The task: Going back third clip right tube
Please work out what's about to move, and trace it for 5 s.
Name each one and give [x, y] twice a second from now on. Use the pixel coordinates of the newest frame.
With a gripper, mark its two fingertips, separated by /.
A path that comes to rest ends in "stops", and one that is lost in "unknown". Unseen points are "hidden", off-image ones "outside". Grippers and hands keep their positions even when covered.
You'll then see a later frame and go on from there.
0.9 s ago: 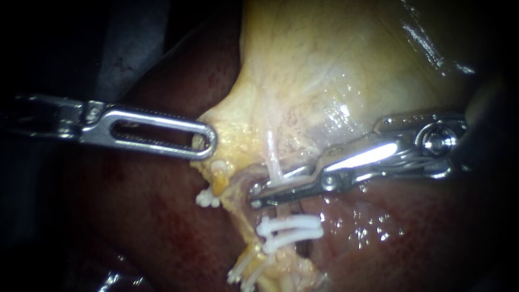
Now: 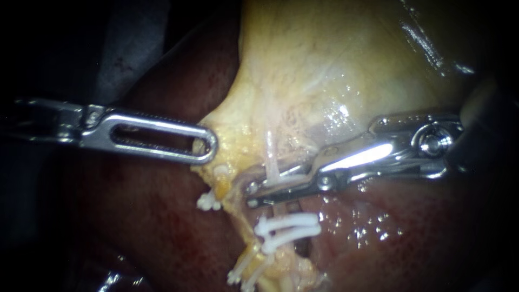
white surgical clip: [278, 186] [276, 185] [270, 186] [262, 189] [261, 191] [270, 188] [271, 186] [265, 190] [264, 191] [255, 196] [259, 195]
right gripper: [247, 191]/[247, 204] [246, 178]/[250, 211] [243, 173]/[249, 218] [238, 174]/[244, 223] [238, 175]/[242, 225] [246, 171]/[251, 221] [247, 175]/[249, 216] [241, 182]/[242, 221] [237, 177]/[243, 225] [232, 179]/[234, 230] [230, 185]/[225, 237]

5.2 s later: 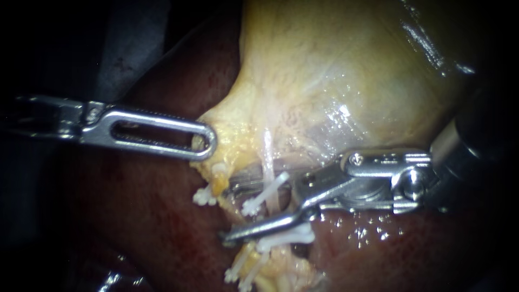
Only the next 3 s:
white surgical clip: [265, 194] [269, 192] [272, 189] [275, 188] [276, 189] [287, 188] [296, 186]
yellow gallbladder: [341, 81] [341, 81] [341, 81] [341, 81] [341, 81] [348, 83] [353, 84]
left gripper: [216, 144]/[212, 147] [215, 144]/[211, 147] [215, 144]/[211, 147] [215, 144]/[211, 147] [216, 147]/[212, 150] [240, 158]/[236, 161] [260, 164]/[256, 167]
right gripper: [230, 187]/[222, 240] [261, 165]/[259, 219] [293, 143]/[296, 198] [322, 124]/[329, 179] [340, 115]/[348, 170] stops

